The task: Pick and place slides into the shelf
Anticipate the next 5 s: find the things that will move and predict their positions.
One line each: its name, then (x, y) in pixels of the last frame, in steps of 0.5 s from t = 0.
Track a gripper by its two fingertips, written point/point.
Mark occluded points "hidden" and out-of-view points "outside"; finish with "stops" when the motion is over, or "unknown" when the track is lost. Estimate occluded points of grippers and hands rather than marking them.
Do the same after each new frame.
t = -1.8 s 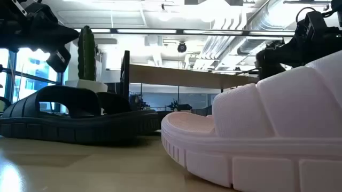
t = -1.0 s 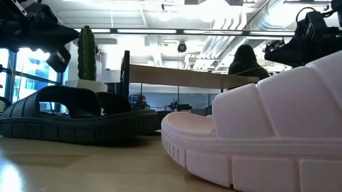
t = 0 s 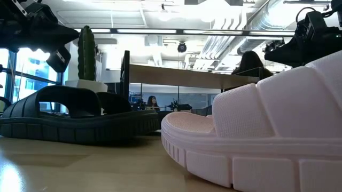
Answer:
robot's left gripper: (79, 34)/(79, 34) (81, 34)/(81, 34) (86, 24)/(86, 23) (85, 9)/(84, 9) outside outside outside outside outside outside outside
robot's right gripper: (265, 57)/(265, 57) (265, 57)/(265, 57) (265, 57)/(265, 57) (265, 57)/(265, 57) (265, 51)/(265, 51) outside outside outside outside outside outside

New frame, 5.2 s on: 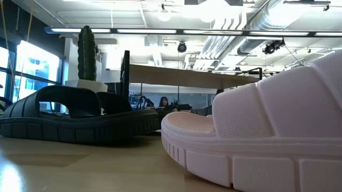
pink slide sandal: hidden hidden hidden hidden hidden hidden hidden (293, 63) hidden hidden (191, 15)
robot's right gripper: outside outside outside/(319, 46) (332, 69)/(305, 54) (323, 112)/(297, 91) (287, 118)/(272, 104) (275, 112)/(274, 111) (281, 7)/(281, 7) outside outside (187, 19)/(187, 19)

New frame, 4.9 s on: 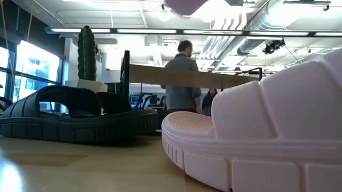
pink slide sandal: (186, 4) (207, 58) (215, 64) (216, 65) (219, 66) stops
robot's right gripper: outside (199, 56)/(199, 56) (205, 63)/(205, 63) (206, 67)/(206, 67) (207, 70)/(207, 70) (207, 71)/(207, 68) (209, 66)/(209, 63) (213, 52)/(213, 50) (223, 8)/(221, 10) outside outside

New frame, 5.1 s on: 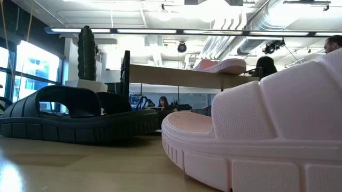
pink slide sandal: (267, 131) (267, 131) (262, 130) (258, 129) (273, 72) hidden hidden (183, 34) (184, 58) (188, 60) (190, 62)
robot's right gripper: outside outside/(316, 72) (304, 99)/(272, 83) (291, 94)/(281, 89) (303, 25)/(302, 25) outside outside (182, 39)/(182, 39) (187, 61)/(187, 61) (189, 60)/(189, 60) (193, 63)/(193, 63)

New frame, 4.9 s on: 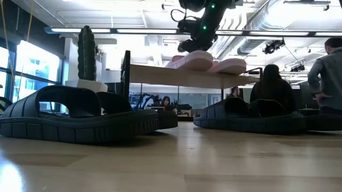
robot's right gripper: (192, 63)/(192, 63) (193, 63)/(193, 63) (191, 63)/(191, 63) (194, 61)/(194, 61) (194, 61)/(194, 61) (194, 63)/(194, 63) (194, 65)/(195, 63) (196, 62)/(198, 60) (199, 50)/(201, 49) (226, 14)/(226, 16) (288, 0)/(283, 4)

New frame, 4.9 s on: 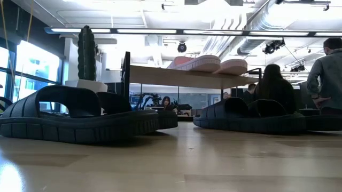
black slide sandal: (291, 117) (291, 117) (291, 117) (291, 117) (291, 117) (290, 117) (283, 113) (278, 108) (273, 104) (267, 101) (264, 101)
black slide sandal: (248, 118) (248, 118) (248, 118) (248, 118) (248, 118) (248, 118) (248, 118) (246, 118) (243, 117) stops
robot's right gripper: outside/(278, 3) (333, 43)/(324, 45) outside outside (341, 129)/(329, 120) (326, 133)/(318, 127) (310, 126)/(310, 126) (289, 110)/(289, 110) (265, 108)/(265, 108) (258, 110)/(258, 110) (258, 113)/(258, 113)

